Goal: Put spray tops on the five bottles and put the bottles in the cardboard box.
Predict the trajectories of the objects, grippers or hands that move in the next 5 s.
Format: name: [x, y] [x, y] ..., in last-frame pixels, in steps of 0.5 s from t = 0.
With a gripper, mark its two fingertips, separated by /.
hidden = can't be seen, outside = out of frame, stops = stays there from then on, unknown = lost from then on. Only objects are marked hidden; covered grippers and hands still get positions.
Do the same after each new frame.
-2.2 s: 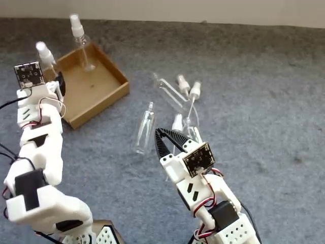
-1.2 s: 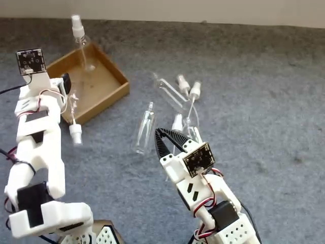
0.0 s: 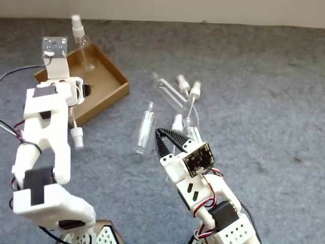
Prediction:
clear plastic bottle: [73, 103] [74, 105] [75, 105] [76, 107] [85, 109] [109, 113] [133, 119] [149, 129] [155, 131] [159, 132] [162, 133]
white spray top: [76, 129] [75, 130] [75, 130] [77, 133] [84, 138] [103, 142] [125, 149] [139, 165] [144, 170] [147, 174] [149, 176]
left gripper: [64, 93]/[87, 90] [65, 96]/[87, 94] [66, 100]/[87, 99] [67, 100]/[87, 99] [78, 100]/[98, 100] [104, 102]/[125, 104] [130, 108]/[151, 113] [146, 123]/[166, 129] [149, 127]/[171, 132] [151, 127]/[173, 133] [145, 127]/[169, 134]
right gripper: [156, 130]/[158, 128] [156, 130]/[158, 128] [156, 130]/[158, 128] [156, 130]/[158, 128] [156, 130]/[158, 128] [157, 129]/[160, 127] [164, 126]/[167, 124] [195, 117]/[198, 115] [203, 116]/[207, 115] [205, 118]/[208, 117] [203, 123]/[207, 122]

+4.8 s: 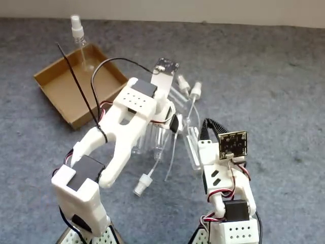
clear plastic bottle: [142, 129] [142, 129] [141, 129] [141, 129] [141, 129] [138, 129] [137, 128] [138, 129] [138, 129] [131, 128] [120, 126]
left gripper: [152, 127]/[175, 133] [134, 128]/[160, 135] [117, 130]/[145, 138] [99, 132]/[130, 140] [121, 126]/[143, 132] [133, 125]/[152, 128] [133, 125]/[154, 131] [131, 128]/[153, 135] [129, 128]/[152, 136] [121, 127]/[145, 134] [110, 125]/[135, 131]
right gripper: [205, 119]/[208, 118] [201, 129]/[204, 128] [197, 139]/[200, 138] [192, 149]/[196, 147] [191, 147]/[194, 145] [194, 147]/[197, 145] [195, 145]/[198, 143] [195, 145]/[198, 143] [184, 153]/[187, 151] [165, 167]/[168, 164] [140, 183]/[142, 180]

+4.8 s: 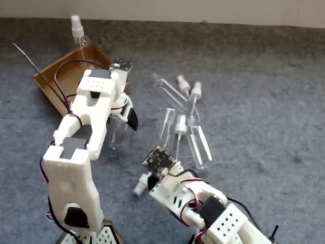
white spray top: [149, 176] [149, 176] [149, 176] [149, 176] [149, 176] [151, 173] [155, 164] [158, 156] stops
left gripper: [110, 125]/[136, 131] [109, 125]/[135, 131] [109, 125]/[135, 131] [109, 125]/[135, 131] [109, 125]/[135, 131] [109, 125]/[135, 131] [109, 125]/[135, 131] [109, 125]/[135, 131] [109, 125]/[135, 131] [107, 120]/[135, 126] [102, 116]/[132, 121]
right gripper: [149, 179]/[152, 176] [125, 188]/[128, 185] [127, 201]/[129, 198] [128, 200]/[130, 196] [129, 199]/[131, 195] [133, 195]/[135, 192] [141, 189]/[144, 186] [150, 183]/[153, 180] [174, 173]/[177, 171] [176, 171]/[179, 169] [160, 144]/[164, 142]

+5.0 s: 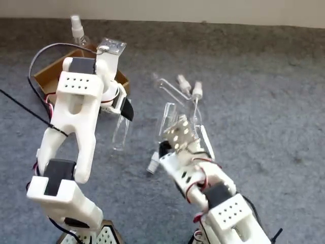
white spray top: [159, 154] [160, 154] [160, 154] [163, 153] [172, 149] [179, 147] [182, 146] [182, 146] [182, 146] [184, 145] [186, 143]
white spray top: [183, 135] [183, 135] [183, 135] [183, 135] [184, 135] [185, 134] [186, 134] [187, 134] stops
clear plastic bottle: [201, 142] [201, 142] [201, 142] [201, 142] [202, 142] [202, 142] [204, 142] [205, 142] [210, 142] [222, 141] [226, 140]
white spray top: [197, 100] [197, 100] [197, 100] [197, 100] [197, 100] [198, 100] [198, 100] [198, 100] [200, 100] [204, 100] [205, 100]
left gripper: [102, 116]/[132, 121] [101, 120]/[131, 125] [101, 124]/[130, 129] [101, 127]/[129, 133] [101, 126]/[127, 137] [102, 123]/[121, 139] [120, 118]/[126, 139] [142, 117]/[139, 140] [157, 117]/[150, 137] [162, 118]/[154, 136] [162, 122]/[154, 141]
right gripper: [160, 144]/[164, 142] [151, 155]/[155, 152] [143, 165]/[146, 162] [144, 169]/[147, 166] [162, 165]/[165, 162] [176, 153]/[179, 151] [186, 144]/[189, 142] [190, 142]/[193, 140] [197, 141]/[200, 140] [211, 140]/[214, 138] [215, 137]/[218, 136]

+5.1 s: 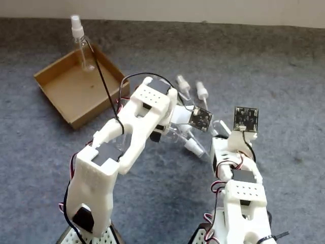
clear plastic bottle: [160, 131] [158, 141] [160, 149] [159, 154] [159, 154] [159, 151] [160, 149] [160, 150] [161, 147] [157, 133] [153, 123]
white spray top: [187, 143] [185, 146] [188, 148] [188, 153] [188, 153] [188, 151] [189, 148] [189, 149] [190, 146] [191, 130] [195, 116]
clear plastic bottle: [226, 140] [226, 140] [226, 140] [226, 140] [226, 140] [226, 140] [226, 140] [220, 144] stops
left gripper: [161, 123]/[154, 142] [157, 132]/[155, 155] [162, 139]/[160, 162] [162, 142]/[159, 166] [161, 144]/[157, 172] [161, 145]/[158, 167] [162, 144]/[160, 166] [161, 145]/[159, 168] [162, 142]/[161, 164] [153, 129]/[155, 151] [145, 121]/[149, 143]
right gripper: [216, 136]/[219, 135] [216, 136]/[219, 135] [215, 136]/[218, 135] [215, 136]/[218, 135] [215, 136]/[218, 135] [215, 136]/[218, 135] [215, 137]/[218, 136] [218, 140]/[222, 140] [226, 137]/[229, 137] stops

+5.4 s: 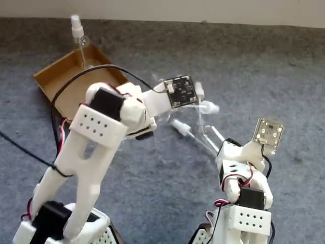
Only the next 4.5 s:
clear plastic bottle: [151, 115] [142, 110] [132, 128] [133, 135] [135, 139] [137, 143] [136, 139] [126, 127] [115, 124] [106, 124]
white spray top: [199, 107] [204, 100] [197, 118] [192, 125] [191, 150] [191, 174] [190, 177] stops
left gripper: [138, 116]/[144, 138] [129, 111]/[138, 134] [123, 113]/[134, 144] [123, 121]/[134, 150] [127, 129]/[136, 155] [129, 136]/[138, 160] [126, 126]/[144, 150] [117, 120]/[138, 133] [107, 121]/[130, 128] [99, 120]/[125, 126]
right gripper: [225, 139]/[229, 139] [225, 139]/[229, 139] [200, 130]/[203, 128] [199, 132]/[213, 128] [200, 123]/[209, 121] [203, 116]/[206, 114] [215, 121]/[224, 120] [204, 125]/[218, 123] [190, 136]/[204, 128] [184, 134]/[197, 124]

